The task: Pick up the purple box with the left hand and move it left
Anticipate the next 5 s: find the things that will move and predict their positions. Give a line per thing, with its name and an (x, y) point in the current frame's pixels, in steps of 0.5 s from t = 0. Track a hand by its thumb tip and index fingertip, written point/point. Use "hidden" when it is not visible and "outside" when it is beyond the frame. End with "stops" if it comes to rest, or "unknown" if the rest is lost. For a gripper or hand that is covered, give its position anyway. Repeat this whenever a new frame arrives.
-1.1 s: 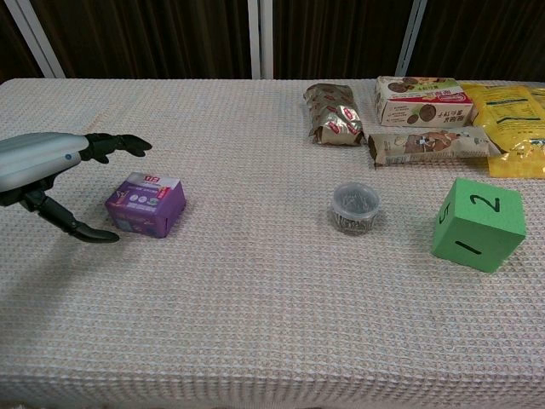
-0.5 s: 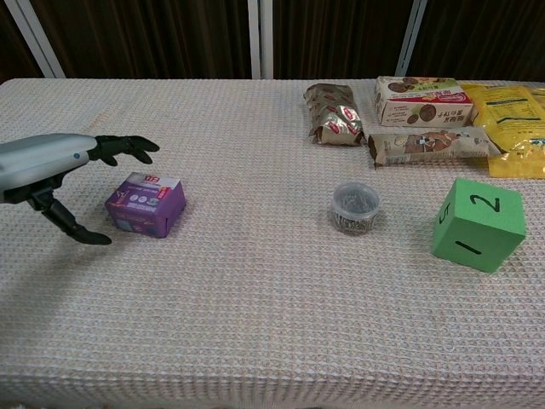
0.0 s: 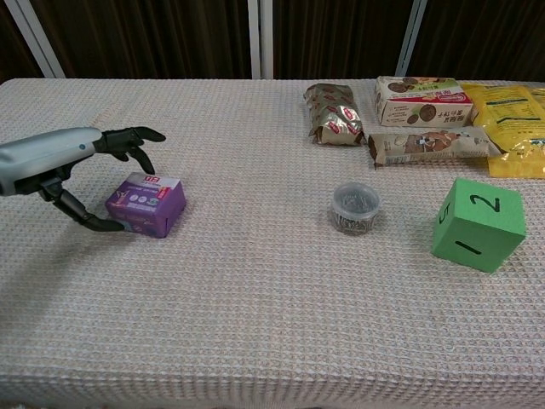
purple box: (146, 204) (152, 206) (119, 176) (77, 162) (78, 188) (78, 189) (78, 189) (78, 189) (79, 188) (73, 178) (33, 160)
left robot hand: (124, 228)/(165, 138) (137, 222)/(174, 141) (105, 192)/(155, 111) (66, 177)/(126, 101) (68, 199)/(121, 126) (62, 206)/(120, 116) (58, 204)/(101, 112) (65, 208)/(94, 120) (75, 207)/(102, 123) (73, 195)/(103, 121) (32, 187)/(88, 114)

